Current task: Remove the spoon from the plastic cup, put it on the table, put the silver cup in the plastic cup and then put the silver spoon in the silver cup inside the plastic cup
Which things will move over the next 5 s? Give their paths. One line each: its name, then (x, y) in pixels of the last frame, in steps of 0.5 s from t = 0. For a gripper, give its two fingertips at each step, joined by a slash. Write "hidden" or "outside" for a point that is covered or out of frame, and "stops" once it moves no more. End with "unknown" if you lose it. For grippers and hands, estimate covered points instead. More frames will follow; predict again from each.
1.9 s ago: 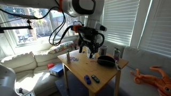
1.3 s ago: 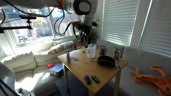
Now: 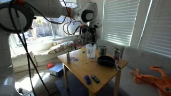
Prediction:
silver spoon: (91, 50) (91, 50) (91, 50) (91, 50) (92, 50) (92, 49) (93, 46) (94, 42) (94, 39) (91, 38) (86, 41)
gripper: (93, 45)/(91, 41) (92, 46)/(91, 42) (93, 46)/(92, 43) (93, 45)/(93, 42) (93, 44)/(93, 44) (93, 44)/(93, 43) (93, 41)/(93, 41) (94, 37)/(94, 36) (95, 30)/(95, 30) (92, 30)/(92, 29) (87, 34)/(87, 34)

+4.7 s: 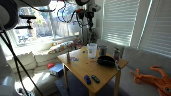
silver spoon: (90, 38) (85, 43) (83, 49) (82, 55) (81, 60) (81, 62) stops
gripper: (91, 30)/(90, 30) (86, 36)/(86, 36) (84, 46)/(84, 46) (85, 52)/(85, 52) (87, 57)/(87, 57) (87, 61)/(87, 60) (88, 62)/(88, 60) (90, 63)/(90, 57) (98, 53)/(96, 47) (104, 46)/(102, 41) (104, 50)/(103, 45)

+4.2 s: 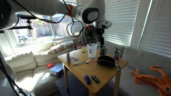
silver metal cup: (103, 51) (103, 51) (103, 51) (103, 48) (104, 44) (104, 39) (100, 39) (94, 39) (92, 43) (92, 49) (92, 51)
gripper: (102, 47)/(99, 42) (104, 48)/(103, 42) (104, 51)/(103, 46) (104, 51)/(104, 49) (105, 50)/(105, 50) (106, 39)/(106, 39) (99, 31)/(99, 30) (95, 36)/(95, 35) (94, 41)/(94, 41) (94, 47)/(94, 47) (95, 47)/(93, 45)

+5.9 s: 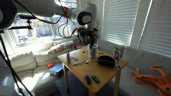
silver spoon: (81, 63) (81, 63) (81, 63) (81, 63) (81, 63) (81, 63) (83, 60) (88, 49) (94, 39) (96, 40) (96, 43)
gripper: (91, 48)/(88, 44) (86, 58)/(83, 53) (83, 64)/(80, 59) (81, 65)/(80, 62) (83, 64)/(81, 61) (82, 64)/(81, 63) (83, 62)/(83, 62) (90, 48)/(89, 48) (94, 39)/(94, 39) (98, 40)/(97, 40) (97, 42)/(96, 42)

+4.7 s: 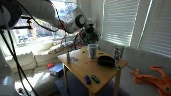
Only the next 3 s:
silver spoon: (97, 41) (95, 43) (95, 45) (94, 47) stops
gripper: (98, 40)/(98, 40) (96, 43)/(96, 43) (96, 44)/(96, 44) (96, 45)/(96, 44) (97, 44)/(94, 42) (95, 39)/(92, 37) (94, 38)/(90, 36)

